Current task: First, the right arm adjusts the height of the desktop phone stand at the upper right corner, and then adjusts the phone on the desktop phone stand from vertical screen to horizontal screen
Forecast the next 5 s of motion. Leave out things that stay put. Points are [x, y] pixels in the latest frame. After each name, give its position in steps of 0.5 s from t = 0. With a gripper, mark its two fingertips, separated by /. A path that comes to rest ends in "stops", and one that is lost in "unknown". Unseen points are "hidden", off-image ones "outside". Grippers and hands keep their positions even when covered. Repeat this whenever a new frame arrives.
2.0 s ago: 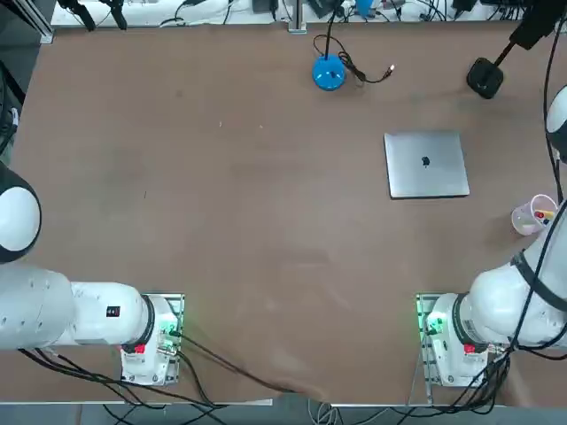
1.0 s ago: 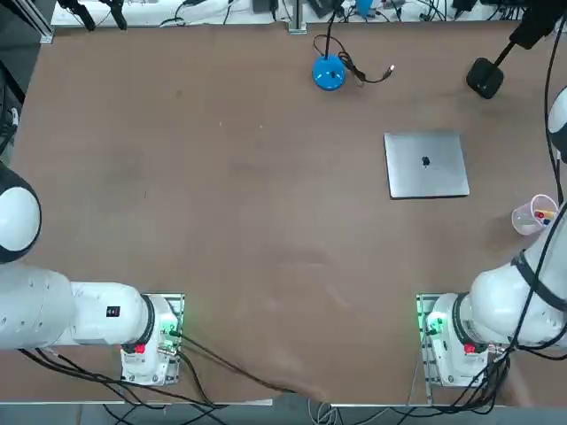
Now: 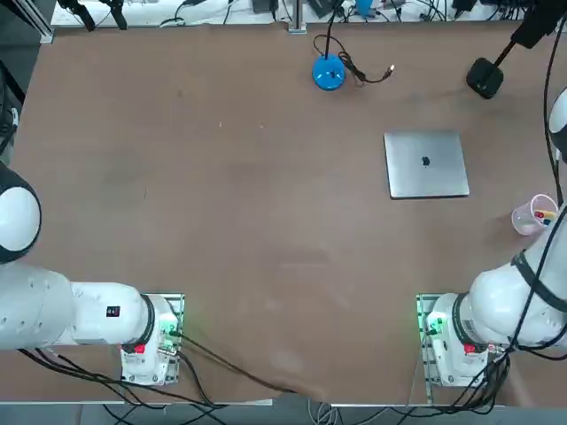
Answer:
black desktop phone stand: [506, 56] [506, 56] [505, 57] [503, 58] [501, 61] [500, 62] stops
black smartphone: [536, 25] [536, 26] [534, 29] [530, 35] [526, 40] [524, 42] [521, 45] stops
right gripper: [527, 21]/[543, 28] [527, 22]/[542, 29] [524, 25]/[540, 32] [520, 30]/[536, 37] [516, 35]/[533, 42] [513, 39]/[531, 46] [511, 43]/[529, 50] [509, 45]/[527, 52] [508, 45]/[527, 52] [507, 43]/[529, 52] [509, 35]/[536, 43]

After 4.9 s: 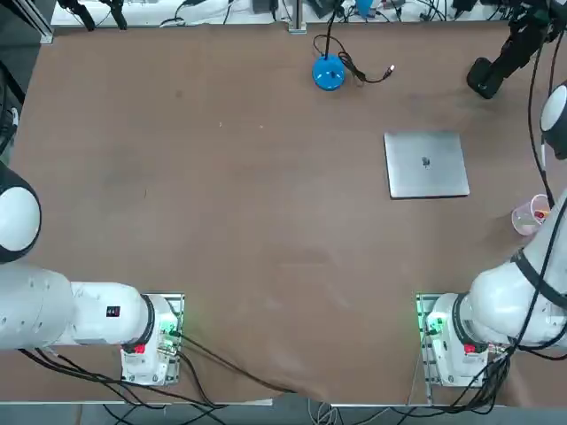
right gripper: [506, 39]/[532, 48] [517, 21]/[545, 30] [501, 16]/[529, 24] [487, 27]/[513, 26] [476, 54]/[497, 41] [472, 66]/[492, 51] [485, 66]/[505, 48] [496, 62]/[517, 45] [504, 55]/[527, 47] [505, 48]/[530, 52] [506, 43]/[532, 55]

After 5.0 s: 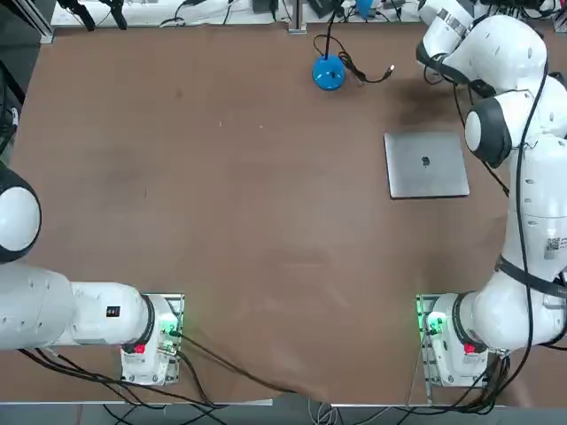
right gripper: [506, 43]/[532, 55] [506, 42]/[532, 55] [508, 42]/[530, 54] [509, 43]/[529, 53] [509, 43]/[528, 53] [509, 43]/[528, 53] [509, 41]/[528, 51] [509, 39]/[525, 52] [509, 39]/[521, 56] [509, 40]/[514, 60] [508, 42]/[507, 64]

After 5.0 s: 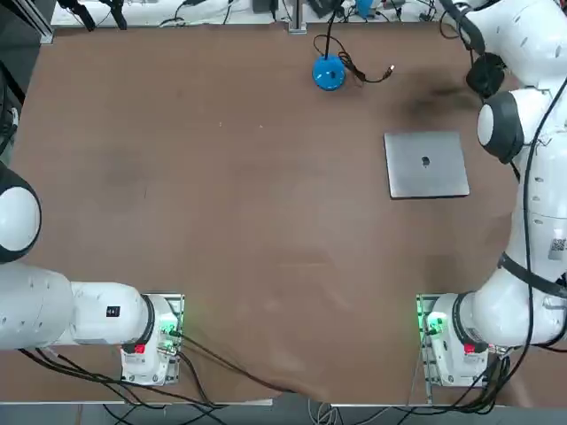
right gripper: [508, 42]/[507, 64] [508, 40]/[505, 64] [509, 39]/[505, 63] [511, 37]/[505, 61] [511, 36]/[506, 60] [512, 35]/[504, 58] [511, 30]/[493, 51] [509, 24]/[488, 46] [506, 19]/[484, 43] [510, 15]/[487, 34] [516, 10]/[493, 22]

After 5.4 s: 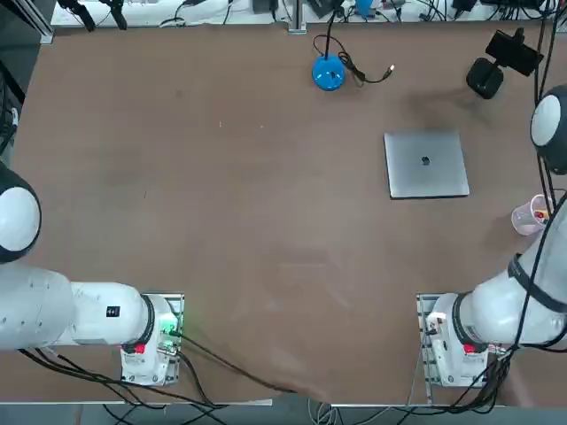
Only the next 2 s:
right gripper: [521, 7]/[497, 13] [508, 21]/[506, 25] [496, 35]/[515, 38] [499, 40]/[527, 42] [495, 41]/[526, 42]

